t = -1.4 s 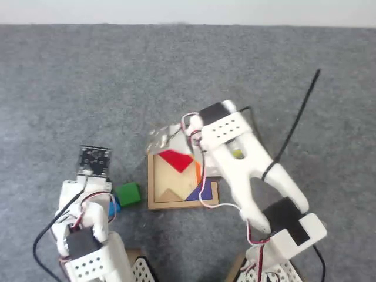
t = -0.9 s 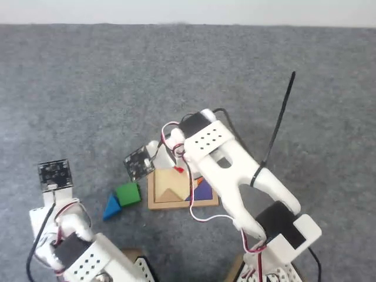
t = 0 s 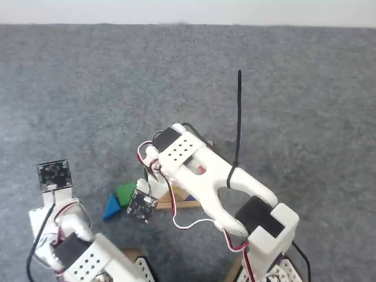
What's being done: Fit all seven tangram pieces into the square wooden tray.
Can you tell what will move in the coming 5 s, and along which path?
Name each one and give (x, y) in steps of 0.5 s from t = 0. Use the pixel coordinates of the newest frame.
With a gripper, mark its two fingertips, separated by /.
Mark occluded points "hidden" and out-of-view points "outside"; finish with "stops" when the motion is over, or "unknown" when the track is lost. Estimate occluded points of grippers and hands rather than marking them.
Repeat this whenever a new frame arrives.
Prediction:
yellow triangle: (173, 176) (169, 176) (164, 177) (161, 177) stops
left gripper: (72, 210)/(77, 209) (72, 210)/(77, 209) (72, 210)/(77, 209) (72, 210)/(77, 209) (72, 210)/(77, 209) (74, 209)/(79, 208) (91, 201)/(96, 202) (126, 185)/(130, 188) (147, 169)/(152, 172) stops
right gripper: (177, 177)/(164, 169) (173, 176)/(159, 170) (169, 176)/(155, 170) (166, 176)/(147, 168) (171, 170)/(132, 149) (202, 149)/(170, 127) (254, 163)/(253, 155) (269, 160)/(264, 163) stops

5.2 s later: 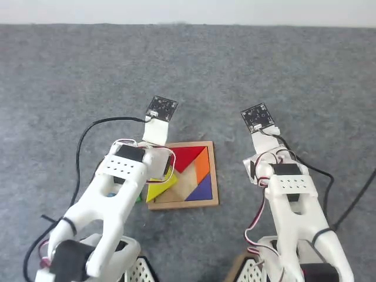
yellow triangle: (160, 177) (162, 177) (163, 176) hidden hidden hidden hidden hidden (159, 170) (160, 171) (172, 173)
square wooden tray: (182, 175) (182, 175) (182, 175) (181, 174) (180, 174) (178, 173) (177, 172) (177, 172) (177, 172) (178, 172) (190, 169)
orange parallelogram: (202, 166) (202, 166) (202, 166) (201, 165) (200, 165) (199, 164) (198, 164) (198, 164) (198, 164) (199, 163) (206, 155)
purple triangle: (202, 191) (202, 191) (202, 191) (201, 190) (199, 190) (198, 189) (197, 189) (197, 189) (197, 189) (199, 188) (213, 178)
small tan triangle: (169, 197) (169, 197) (170, 197) (169, 196) (167, 195) (165, 194) (164, 193) (164, 193) (164, 193) (166, 194) (185, 192)
green square: (128, 194) (128, 194) (128, 194) hidden hidden hidden hidden hidden (128, 194) (133, 193) (154, 194)
small blue triangle: (112, 208) (112, 208) (112, 208) (112, 208) (112, 208) (112, 208) (112, 208) (112, 208) (112, 208) (118, 218) (120, 221)
left gripper: (148, 169)/(153, 170) (150, 167)/(155, 168) (151, 165)/(157, 166) (155, 166)/(161, 168) (161, 170)/(166, 172) (166, 173)/(171, 176) (153, 177)/(160, 181) (128, 182)/(137, 186) (102, 187)/(114, 191) (103, 189)/(119, 197) (124, 194)/(141, 207)

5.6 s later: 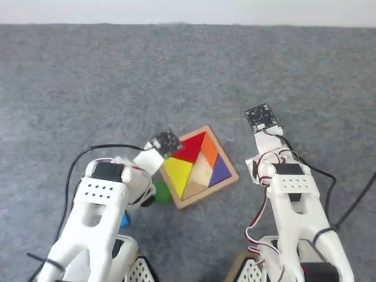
yellow triangle: (177, 174) (182, 170) (182, 170) (182, 170) (182, 170) (181, 170) (180, 169) (176, 168) stops
small tan triangle: (193, 190) (197, 187) (197, 187) (197, 187) (197, 187) (196, 187) (194, 187) (188, 188) stops
green square: (162, 192) (168, 186) (166, 187) (167, 188) (170, 190) (170, 198) (166, 213) (165, 216) (164, 217) hidden hidden
left gripper: (133, 190)/(148, 203) (153, 172)/(166, 182) (139, 175)/(153, 183) (135, 187)/(147, 192) (150, 184)/(159, 189) (161, 183)/(168, 186) (164, 184)/(171, 186) (122, 173)/(128, 174) (85, 175)/(91, 173) (70, 181)/(76, 178) (58, 188)/(63, 183)
right gripper: (270, 161)/(264, 163) (270, 161)/(264, 163) (268, 161)/(262, 163) (258, 162)/(253, 164) (254, 162)/(249, 163) (250, 163)/(244, 163) (246, 166)/(240, 166) (249, 163)/(243, 165) (221, 176)/(216, 185) (186, 199)/(185, 217) (167, 206)/(167, 231)

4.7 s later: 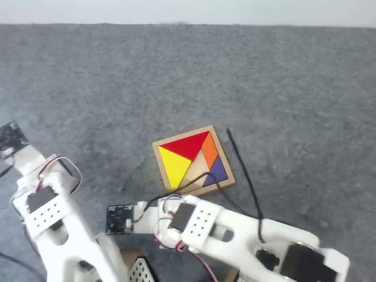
left gripper: (64, 184)/(69, 180) (55, 189)/(60, 184) (56, 188)/(61, 183) (56, 187)/(62, 183) (56, 187)/(62, 183) (56, 187)/(62, 183) (56, 187)/(62, 183) (56, 187)/(62, 183) (57, 186)/(63, 182) (60, 185)/(66, 180) (63, 183)/(69, 179)
right gripper: (173, 208)/(172, 230) (165, 206)/(165, 231) (164, 206)/(164, 228) (162, 202)/(164, 221) (180, 184)/(176, 201) (211, 159)/(196, 172) (207, 163)/(194, 177) (204, 164)/(193, 179) (212, 154)/(200, 167) (218, 146)/(207, 158) (224, 140)/(212, 152)

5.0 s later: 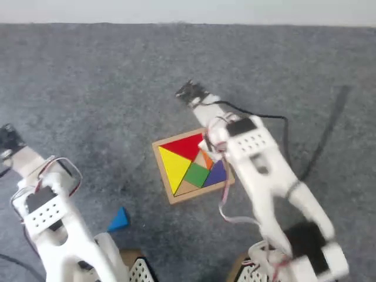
small blue triangle: (120, 221) (120, 221) (120, 221) (121, 221) hidden hidden (102, 193) stops
left gripper: (63, 183)/(69, 179) (81, 189)/(94, 192) (95, 202)/(108, 218) (106, 205)/(118, 223) (106, 205)/(119, 220) (99, 194)/(114, 205) (90, 181)/(106, 184) (91, 185)/(108, 186) (92, 190)/(111, 187) stops
right gripper: (224, 140)/(212, 152) (229, 145)/(216, 154) (244, 136)/(230, 142) (271, 130)/(256, 131) (271, 130)/(256, 131) (271, 130)/(256, 131) (270, 130)/(255, 132) (266, 131)/(251, 133) (263, 132)/(248, 135) stops

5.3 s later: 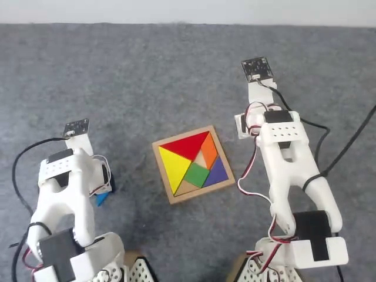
left gripper: (94, 188)/(112, 186) (95, 182)/(112, 181) (92, 182)/(111, 178) (90, 184)/(111, 180) (91, 185)/(111, 184) (88, 185)/(110, 187) (89, 194)/(114, 206) (92, 196)/(112, 210) (96, 197)/(111, 209) (90, 195)/(103, 203) (87, 188)/(110, 190)

